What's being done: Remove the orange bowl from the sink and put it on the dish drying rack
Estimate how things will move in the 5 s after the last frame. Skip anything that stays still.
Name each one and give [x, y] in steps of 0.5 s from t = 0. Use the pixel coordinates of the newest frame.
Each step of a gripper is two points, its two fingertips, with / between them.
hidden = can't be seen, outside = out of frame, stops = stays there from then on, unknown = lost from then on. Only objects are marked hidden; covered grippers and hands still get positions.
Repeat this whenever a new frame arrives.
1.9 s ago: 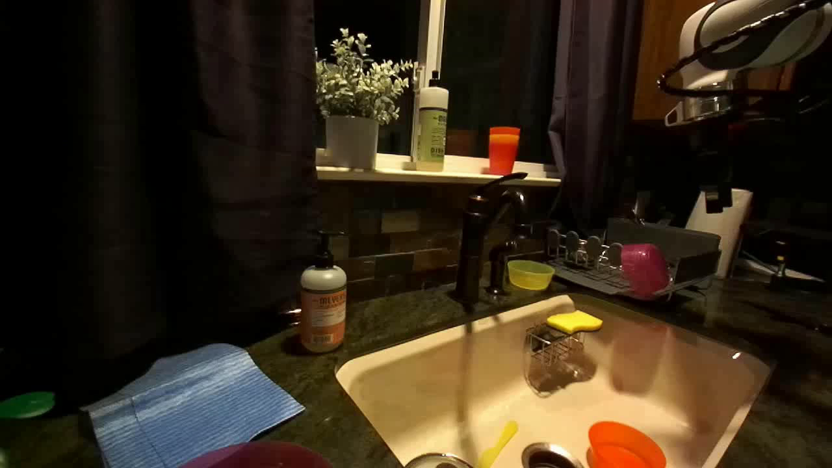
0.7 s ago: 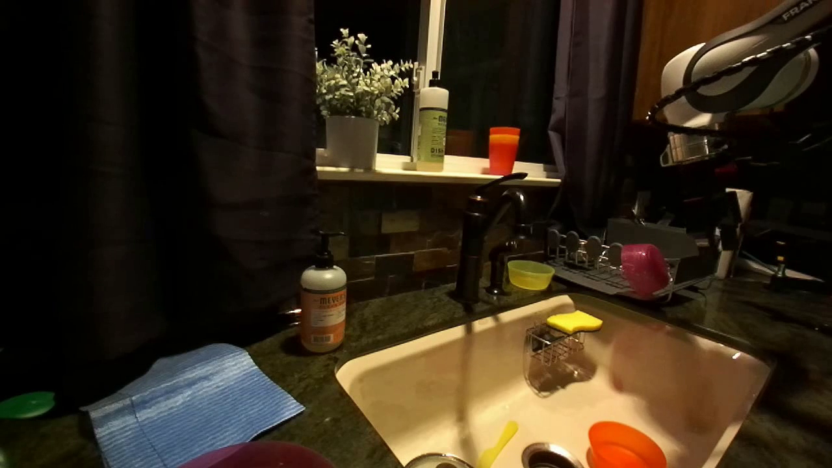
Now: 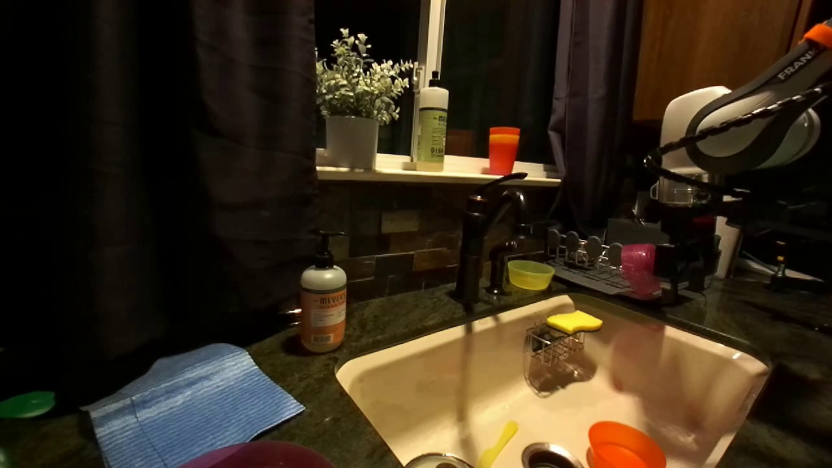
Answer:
orange bowl: [627, 452] [627, 452] [627, 452] [627, 452] [627, 452] [627, 452] [626, 452] [623, 451] [612, 435] [601, 419] [594, 400]
gripper: [695, 290]/[671, 301] [675, 327]/[654, 339] [675, 339]/[656, 352] [672, 374]/[657, 392] [644, 394]/[633, 415] [626, 402]/[617, 424] [619, 409]/[612, 432] [611, 425]/[608, 436] [603, 427]/[603, 428] [590, 412]/[590, 413] [599, 386]/[599, 387]

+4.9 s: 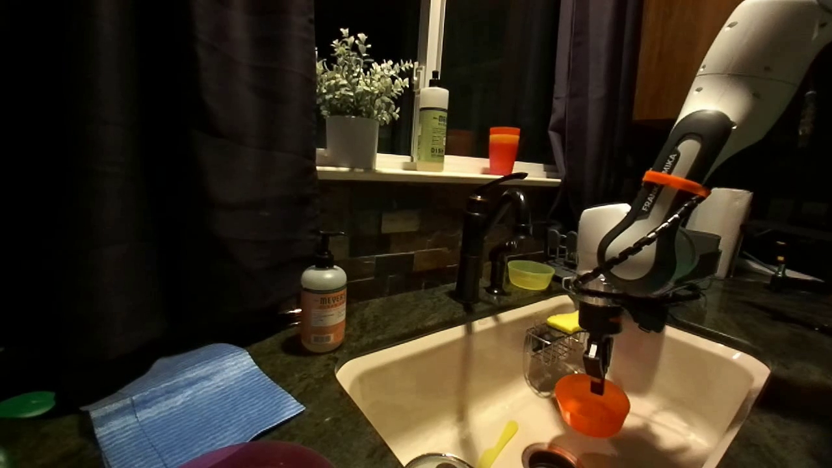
orange bowl: [591, 404] [610, 371] [629, 333] [644, 301] [642, 278] [629, 247] [626, 217] [639, 210] [651, 204] [655, 196] [644, 192]
gripper: [598, 391]/[597, 392] [616, 356]/[615, 357] [632, 314]/[632, 315] [645, 271]/[645, 272] [643, 263]/[643, 265] [621, 223]/[621, 224] [618, 182]/[618, 183] [638, 169]/[637, 170] [674, 169]/[673, 170] [677, 174]/[676, 175] [668, 167]/[667, 168]

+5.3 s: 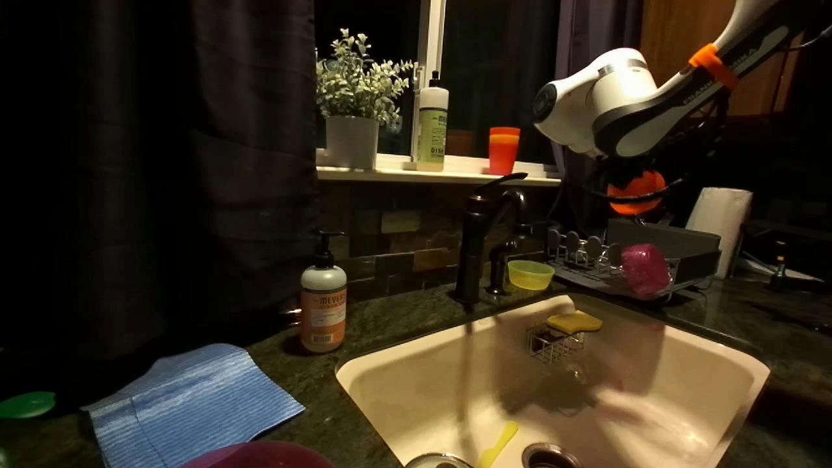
orange bowl: [636, 192] [621, 197] [613, 205] [609, 212] [610, 216] [611, 221] [609, 227] [608, 230] hidden hidden hidden
gripper: [654, 167]/[653, 168] [634, 171]/[633, 172] [624, 178]/[623, 180] [617, 182]/[616, 183] [618, 186]/[618, 187] [621, 190]/[620, 191] [618, 196]/[617, 197] [613, 200]/[613, 201] [609, 204]/[608, 205] [608, 206]/[608, 207] [608, 202]/[602, 215]

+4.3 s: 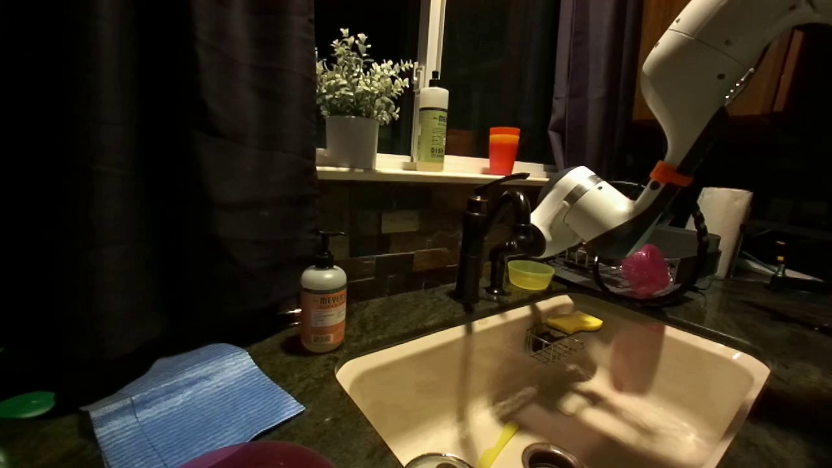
gripper: [609, 206]/[608, 207] [608, 204]/[604, 211] [608, 198]/[598, 223] [620, 200]/[607, 228] [631, 202]/[615, 232] [626, 207]/[609, 237] [618, 212]/[601, 242] [615, 220]/[598, 251] stops

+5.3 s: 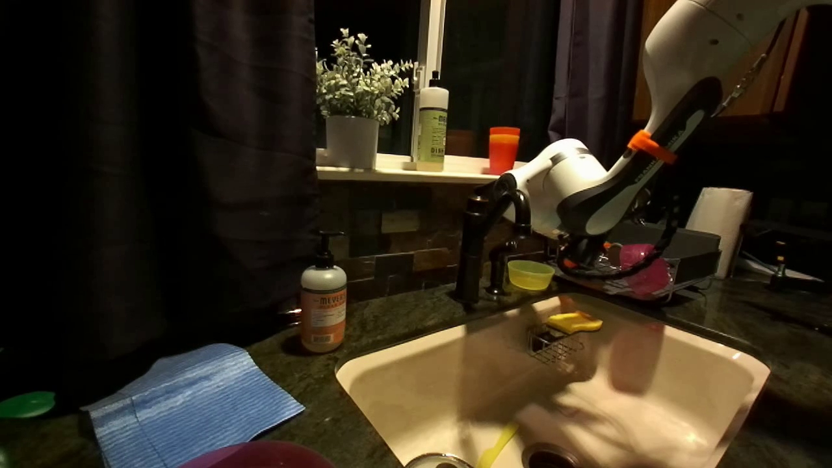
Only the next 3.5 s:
gripper: [612, 222]/[593, 254] [612, 224]/[593, 256] [617, 225]/[595, 257] [631, 207]/[603, 237] [658, 181]/[626, 209] [686, 167]/[650, 189] [696, 175]/[658, 190] [689, 183]/[652, 194]

